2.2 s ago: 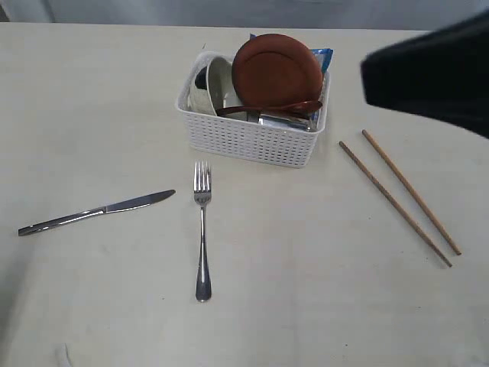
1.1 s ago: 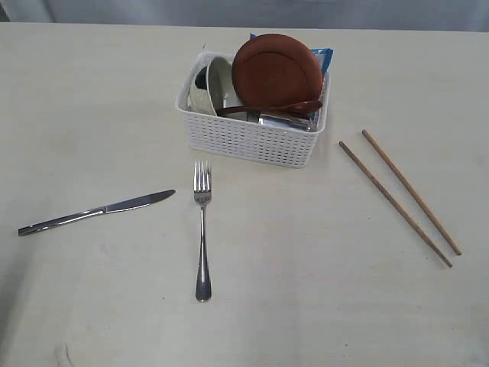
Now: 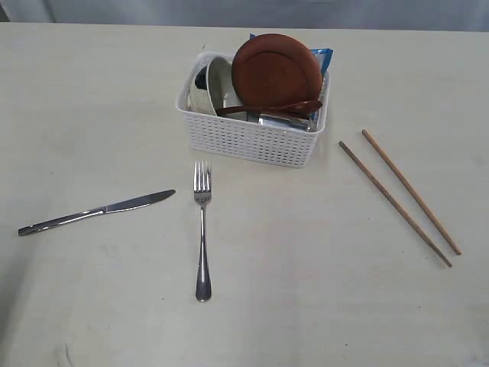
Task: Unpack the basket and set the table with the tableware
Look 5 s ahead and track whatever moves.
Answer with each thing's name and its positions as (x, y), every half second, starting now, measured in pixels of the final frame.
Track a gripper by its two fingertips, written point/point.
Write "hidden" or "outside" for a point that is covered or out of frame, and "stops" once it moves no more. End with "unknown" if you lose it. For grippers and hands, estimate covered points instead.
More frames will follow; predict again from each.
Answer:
robot's left gripper: outside outside outside outside outside outside outside outside outside outside (3, 162)/(47, 169)

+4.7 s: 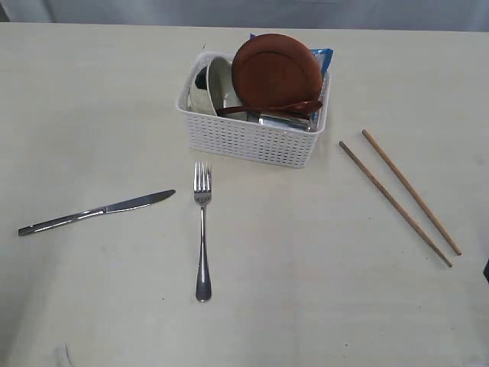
robot's left gripper: outside (72, 184)/(102, 206) (72, 199)/(84, 236) (73, 194)/(79, 230) (77, 216)/(77, 216) (69, 214)/(78, 229) (37, 168)/(63, 230) (65, 162)/(80, 211) (67, 178)/(80, 228) (72, 175)/(71, 235) (80, 204)/(80, 239)

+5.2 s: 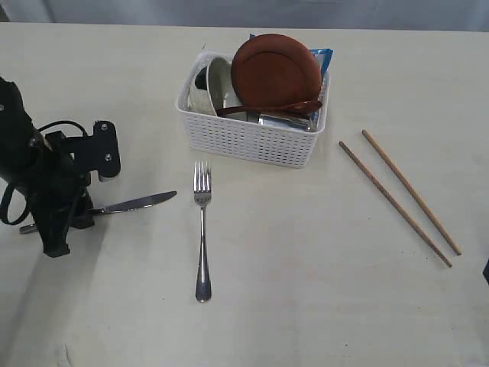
steel table knife: (100, 211) (99, 218) (84, 215) stops
steel fork: (202, 229) (202, 229) (202, 229) (202, 229) (202, 229) (202, 229) (200, 230) (192, 231) (171, 222) (124, 203) (104, 209)
robot's left gripper: (82, 212)/(83, 229) (80, 224)/(81, 231) (76, 227)/(84, 227) (74, 228)/(85, 227) (63, 223)/(95, 221) (129, 184)/(164, 182) (189, 209)/(222, 211) (198, 212)/(205, 213) (172, 207)/(174, 208) (115, 176)/(118, 177) (107, 197)/(109, 197)

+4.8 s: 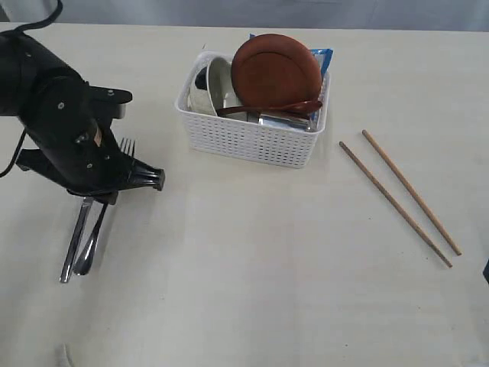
steel fork: (105, 205) (102, 214) stops
robot's left gripper: (107, 191)/(109, 191) (102, 200)/(104, 200) (94, 190)/(122, 191) (136, 39)/(173, 37) (238, 26)/(263, 49) (287, 76)/(300, 105) (287, 79)/(298, 108) (289, 101)/(289, 101) (273, 93)/(278, 106) (265, 73)/(284, 90) (264, 83)/(286, 99)

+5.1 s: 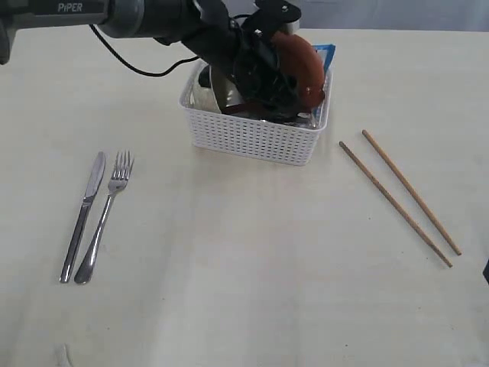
red-brown wooden spoon: (277, 104) (277, 104) (277, 104) (277, 104) (277, 105) (279, 102) (285, 80) (303, 50) (378, 127) (375, 166) (352, 180)
brown wooden plate: (279, 73) (279, 73) (279, 73) (279, 73) (279, 74) (278, 77) (275, 91) (276, 105) stops
robot's left gripper: (267, 84)/(289, 100) (287, 93)/(291, 97) (296, 70)/(296, 70) (279, 73)/(296, 95) (291, 82)/(299, 94) (300, 74)/(300, 75) (310, 47)/(311, 48) outside (448, 86)/(449, 87) (400, 123)/(401, 124) (377, 112)/(401, 127)

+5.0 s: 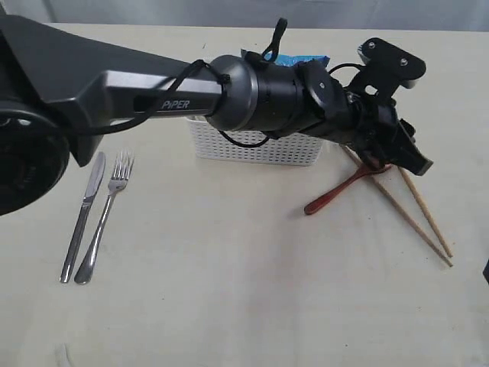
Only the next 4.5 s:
robot's left gripper: (377, 112)/(401, 127) (362, 38)/(387, 56) (209, 50)/(229, 70) outside outside outside outside outside outside outside

